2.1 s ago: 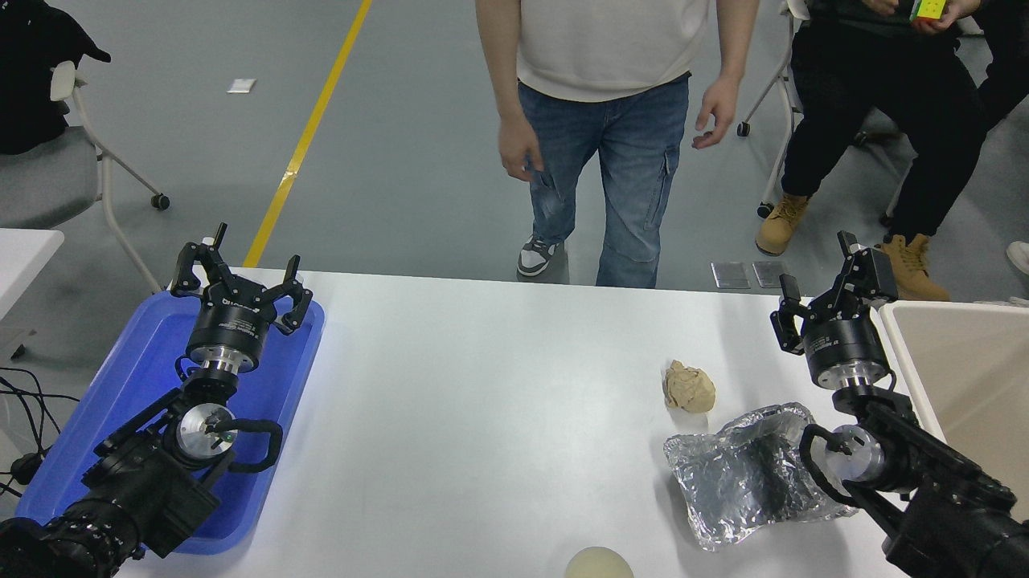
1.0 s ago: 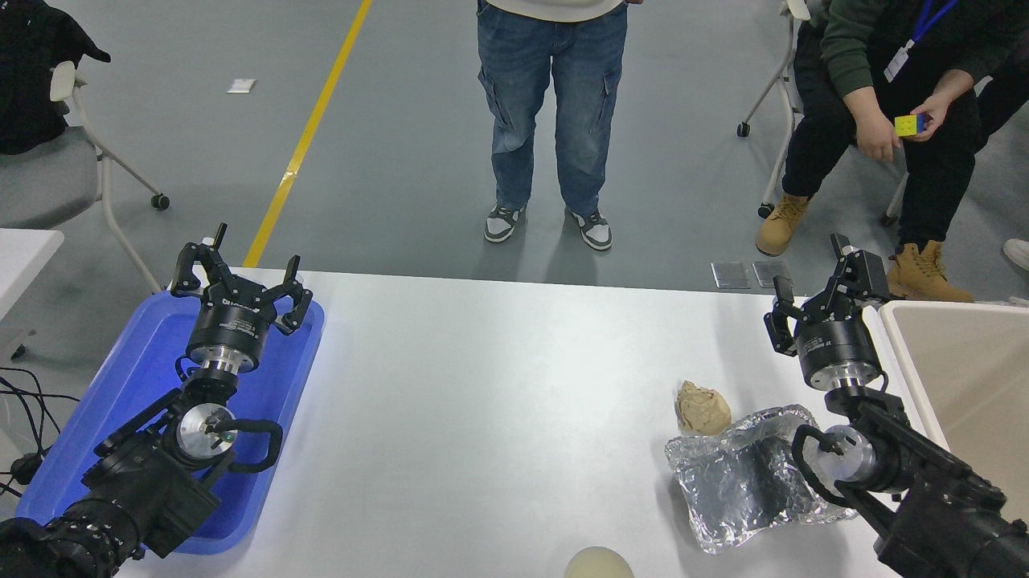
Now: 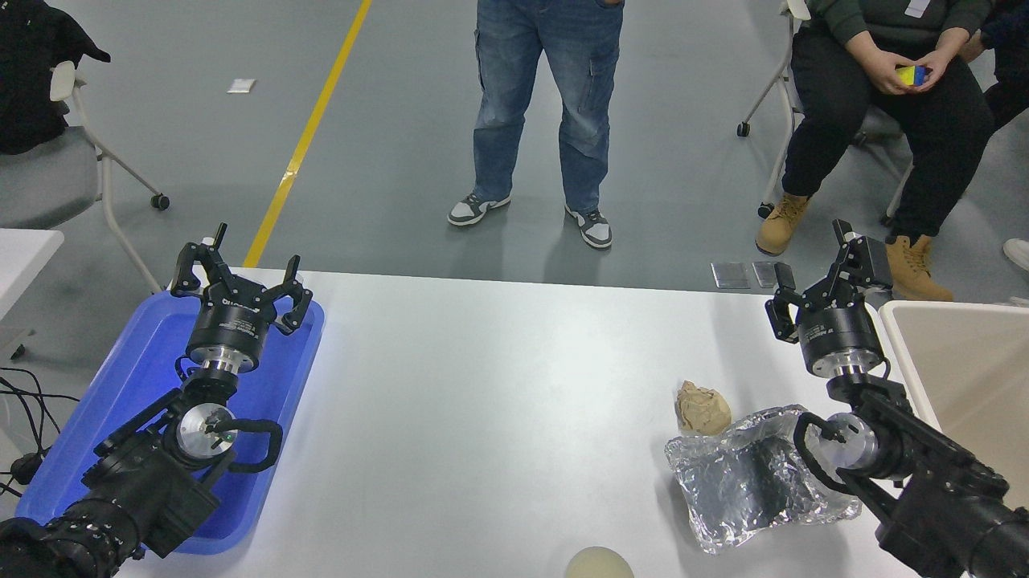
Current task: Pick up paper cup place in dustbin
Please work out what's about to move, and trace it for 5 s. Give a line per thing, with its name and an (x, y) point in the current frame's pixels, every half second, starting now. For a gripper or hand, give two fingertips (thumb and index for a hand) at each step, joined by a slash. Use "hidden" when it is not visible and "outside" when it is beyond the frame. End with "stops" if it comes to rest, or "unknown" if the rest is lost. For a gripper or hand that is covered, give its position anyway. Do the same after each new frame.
colourful puzzle cube: (912, 75) (925, 52) (929, 36) (930, 27) (931, 20) (934, 25) (933, 18) (941, 27) (924, 46) (905, 100) (907, 104)
seated person's left hand (as seen): (912, 64)/(904, 87) (920, 38)/(913, 64) (923, 24)/(917, 48) (924, 16)/(921, 38) (926, 8)/(925, 31) (928, 16)/(928, 35) (921, 9)/(921, 25) (927, 29)/(930, 47) (911, 30)/(906, 52) (908, 84)/(899, 109) (910, 86)/(900, 112)
seated person's right hand (as seen): (920, 63)/(920, 87) (937, 40)/(932, 65) (942, 25)/(935, 50) (943, 18)/(937, 41) (945, 11)/(939, 34) (949, 17)/(942, 38) (947, 8)/(944, 27) (951, 14)/(950, 35) (935, 33)/(927, 60) (915, 82)/(910, 109) (917, 87)/(910, 116)
robot's right gripper: (832, 223)/(780, 264) (825, 207)/(777, 251) (834, 203)/(787, 247) (837, 143)/(811, 201) (782, 170)/(815, 221) (709, 171)/(777, 185) (649, 303)/(719, 290) (675, 410)/(747, 396) (681, 513)/(754, 504) (625, 576)/(696, 564) (604, 576)/(673, 568)

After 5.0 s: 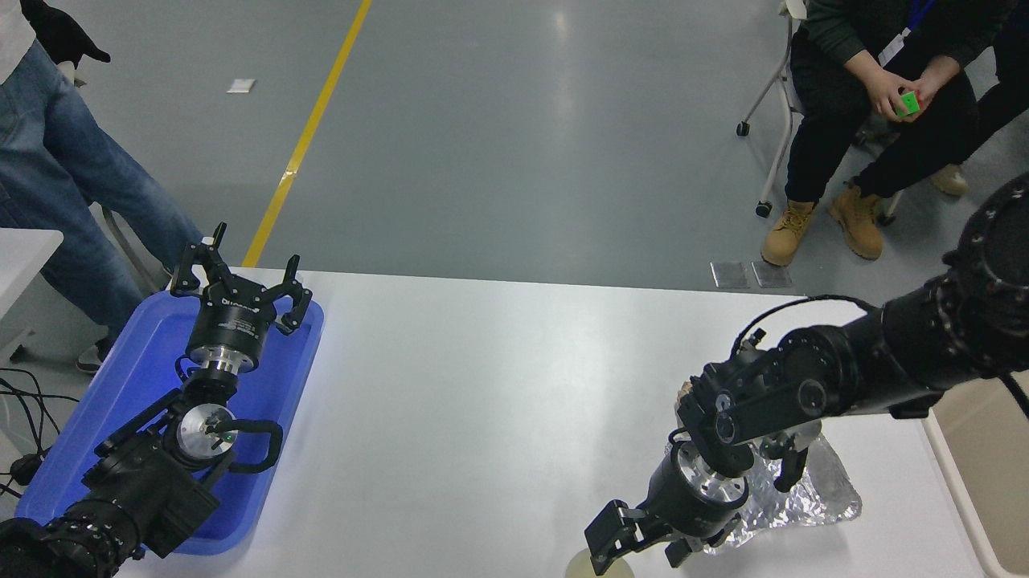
white paper cup: (598, 573) (598, 573) (612, 570) (611, 541) (613, 413) (644, 274) (679, 217) (782, 141) (935, 149) hidden hidden
colourful puzzle cube: (907, 104) (910, 101) (912, 92) (942, 43) (939, 22) hidden hidden (935, 21) stops
seated person's left hand (as seen): (910, 87)/(900, 112) (910, 83)/(902, 111) (908, 76)/(900, 98) (942, 29)/(936, 53) (937, 10)/(932, 32) outside outside (929, 9)/(920, 30) (922, 6)/(918, 28) (929, 7)/(925, 30) (931, 5)/(929, 27)
seated person's right hand (as seen): (916, 87)/(910, 116) (923, 85)/(915, 116) (921, 76)/(916, 101) (952, 29)/(947, 54) (952, 11)/(944, 35) outside outside outside (942, 15)/(931, 40) (946, 11)/(937, 36) (949, 8)/(939, 32)
robot's right gripper: (604, 576)/(673, 567) outside outside (636, 542)/(636, 542) (639, 413)/(639, 413) (672, 285)/(672, 285) (707, 215)/(707, 215) (826, 152)/(826, 152) (983, 165)/(983, 165) outside outside

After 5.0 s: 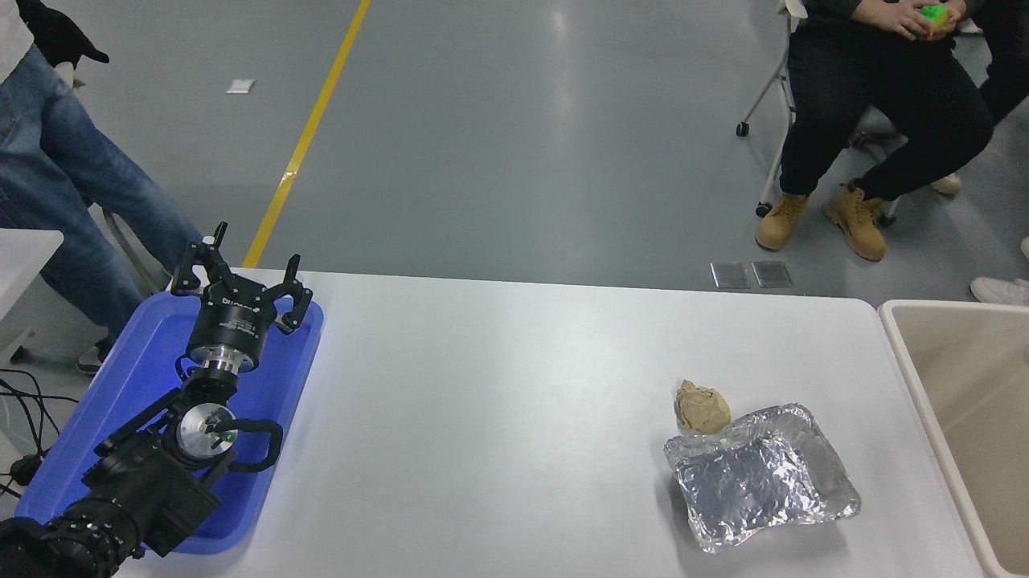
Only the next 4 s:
robot's right gripper: outside outside outside outside (949, 175)/(1016, 209) (790, 108)/(863, 118) (720, 144)/(799, 143) (703, 220)/(785, 212) (720, 270)/(803, 264)

